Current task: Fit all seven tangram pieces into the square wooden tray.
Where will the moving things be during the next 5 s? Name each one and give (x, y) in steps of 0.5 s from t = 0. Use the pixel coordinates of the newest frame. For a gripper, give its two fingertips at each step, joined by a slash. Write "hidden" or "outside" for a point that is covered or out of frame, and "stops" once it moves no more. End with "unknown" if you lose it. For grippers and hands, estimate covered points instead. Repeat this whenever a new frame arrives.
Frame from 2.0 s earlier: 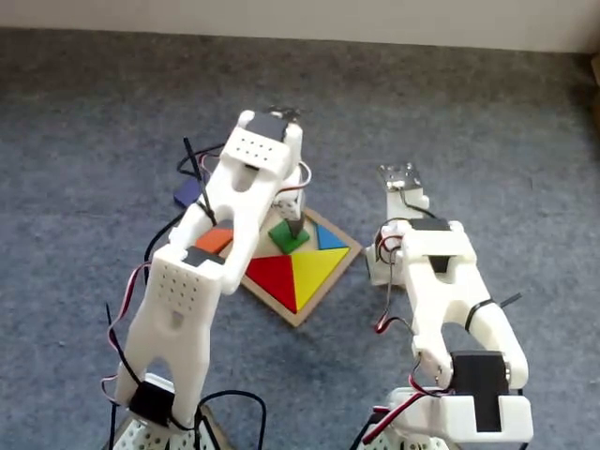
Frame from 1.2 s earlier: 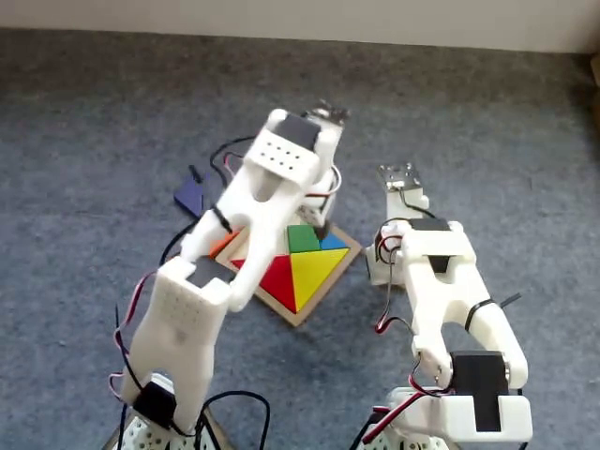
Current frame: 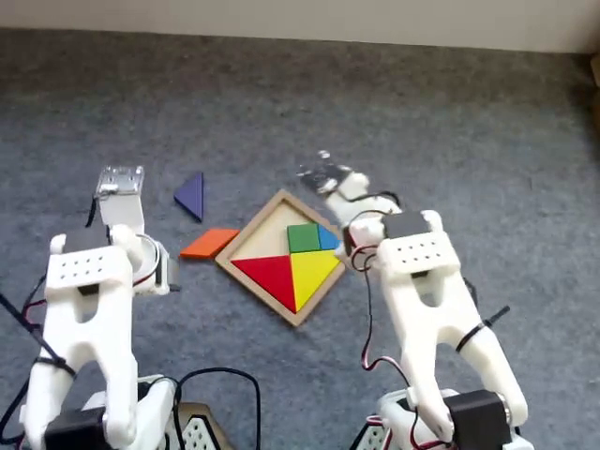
left gripper: (179, 288)/(169, 289) (174, 295)/(164, 296) (172, 299)/(161, 300) (172, 299)/(161, 300) (172, 299)/(161, 300) (172, 297)/(161, 298) (172, 297)/(161, 298) (157, 283)/(145, 283) (139, 264)/(124, 264) (180, 263)/(158, 250) (220, 262)/(193, 235)
right gripper: (371, 240)/(358, 252) (323, 232)/(317, 248) (289, 228)/(290, 246) (278, 230)/(285, 246) (278, 230)/(281, 247) (282, 232)/(276, 249) (291, 228)/(281, 245) (336, 242)/(322, 257) (391, 259)/(372, 273) (409, 275)/(390, 283) (427, 291)/(409, 292)

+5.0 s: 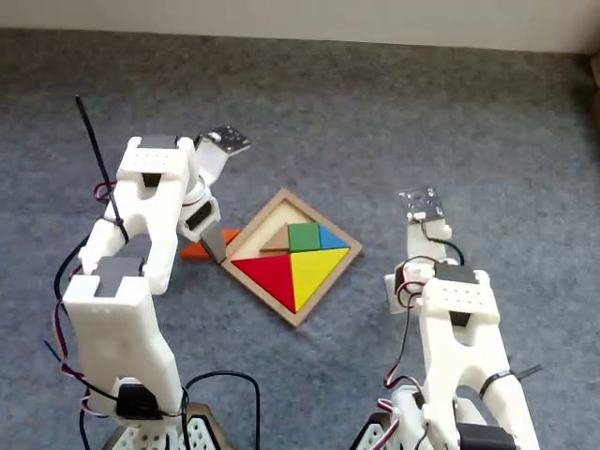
orange parallelogram piece: (210, 244) (201, 237) (197, 240) (240, 229) (257, 238) stops
left gripper: (220, 262)/(193, 235) (217, 247)/(191, 225) (205, 250)/(191, 232) (252, 239)/(235, 219) (272, 246)/(253, 227) (275, 243)/(254, 226) (274, 242)/(254, 226) (274, 241)/(255, 225) (276, 248)/(254, 226) (269, 248)/(243, 223) (249, 233)/(217, 213)

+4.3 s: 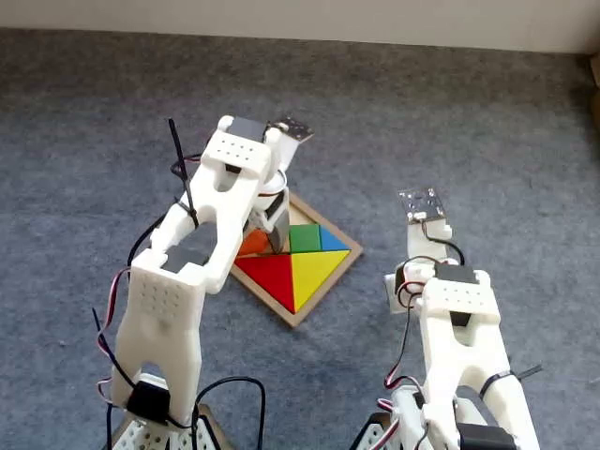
purple triangle piece: hidden hidden hidden (192, 196) (189, 200) (185, 205) (183, 208) (182, 210) (181, 212) hidden hidden
left gripper: (277, 253)/(253, 227) (257, 239)/(228, 217) (237, 225)/(202, 208) (217, 211)/(176, 198) (210, 210)/(175, 197) (204, 209)/(173, 196) (199, 209)/(172, 197) (199, 213)/(172, 202) (199, 218)/(172, 206) (223, 214)/(202, 199) (253, 209)/(241, 188)

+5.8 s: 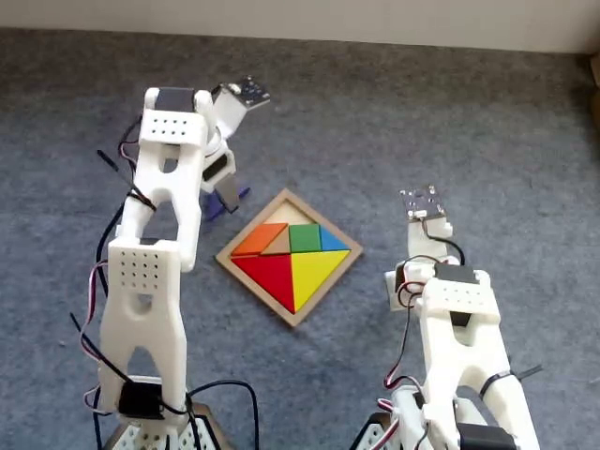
purple triangle piece: (220, 199) (220, 199) (220, 199) (224, 200) (234, 199) (251, 199) (277, 209) (277, 210) (281, 211) (285, 212) (287, 213)
left gripper: (232, 212)/(211, 188) (233, 220)/(211, 189) (234, 220)/(211, 189) (235, 217)/(217, 189) (243, 212)/(228, 188) (259, 212)/(246, 188) (286, 220)/(274, 195) (291, 216)/(279, 193) (285, 211)/(275, 194) (279, 207)/(271, 195) (276, 208)/(269, 198)

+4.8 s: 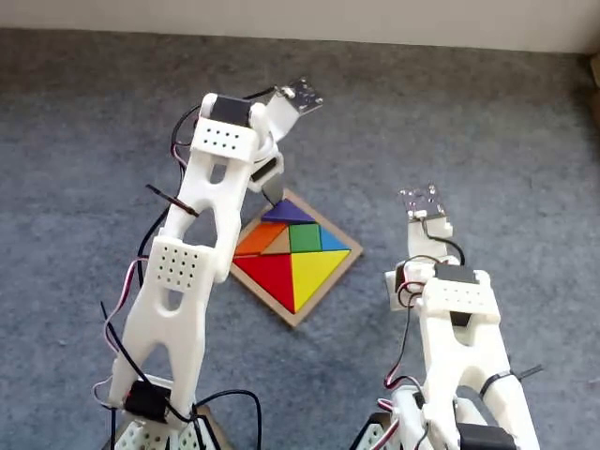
left gripper: (276, 204)/(268, 195) (278, 213)/(271, 204) (280, 222)/(274, 212) (262, 215)/(255, 206) (233, 203)/(223, 196) (207, 273)/(197, 266) (208, 287)/(198, 283) (207, 279)/(196, 275) (203, 274)/(193, 270) (199, 272)/(188, 268) (166, 284)/(155, 282)
right gripper: (427, 291)/(409, 292) (427, 291)/(409, 292) (427, 291)/(409, 292) (426, 292)/(408, 294) (426, 295)/(408, 297) (426, 295)/(408, 297) (424, 300)/(407, 302) (424, 295)/(406, 297) (426, 269)/(408, 271) (428, 242)/(412, 242) (424, 302)/(405, 306)

